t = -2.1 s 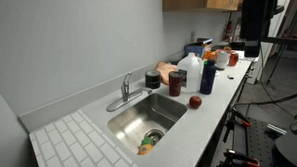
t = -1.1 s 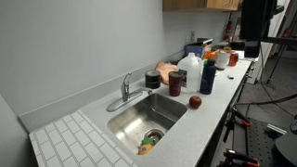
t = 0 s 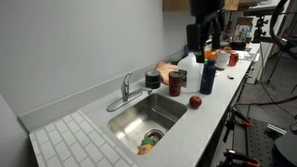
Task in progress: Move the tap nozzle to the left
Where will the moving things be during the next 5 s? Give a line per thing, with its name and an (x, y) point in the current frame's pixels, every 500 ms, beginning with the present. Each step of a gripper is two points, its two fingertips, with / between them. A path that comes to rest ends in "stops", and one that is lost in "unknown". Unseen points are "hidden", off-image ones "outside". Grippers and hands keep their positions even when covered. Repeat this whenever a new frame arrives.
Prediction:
gripper: (215, 48)/(201, 61) (208, 48)/(193, 60) (179, 59)/(164, 67) (167, 70)/(152, 77) (165, 72)/(151, 78) (167, 72)/(154, 79) (160, 77)/(150, 83) (158, 84)/(149, 89) (157, 86)/(148, 92) (156, 85)/(147, 91) (151, 87)/(143, 94)

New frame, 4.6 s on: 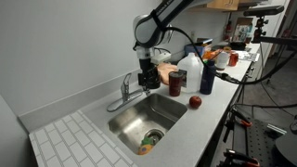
chrome tap nozzle: (138, 93) (133, 95) (129, 97) (122, 97) (115, 97) (109, 96) (105, 95) stops
gripper: (155, 85)/(146, 91) (150, 88)/(142, 95) (143, 90)/(135, 97) (136, 91)/(126, 99) (128, 92)/(117, 99) (121, 91)/(108, 98) (117, 90)/(103, 97) (116, 88)/(102, 95) (122, 81)/(109, 88) (125, 72)/(112, 78) (126, 74)/(114, 80)

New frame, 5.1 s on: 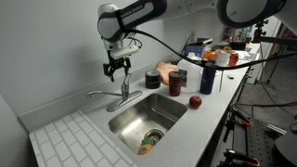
gripper: (127, 75)/(114, 81) (130, 80)/(117, 86) (134, 87)/(121, 93) (133, 88)/(120, 94) (132, 88)/(119, 94) (130, 87)/(117, 93) (130, 80)/(117, 87) (139, 74)/(126, 81) (147, 67)/(134, 73) (153, 63)/(139, 68) (155, 63)/(141, 67)

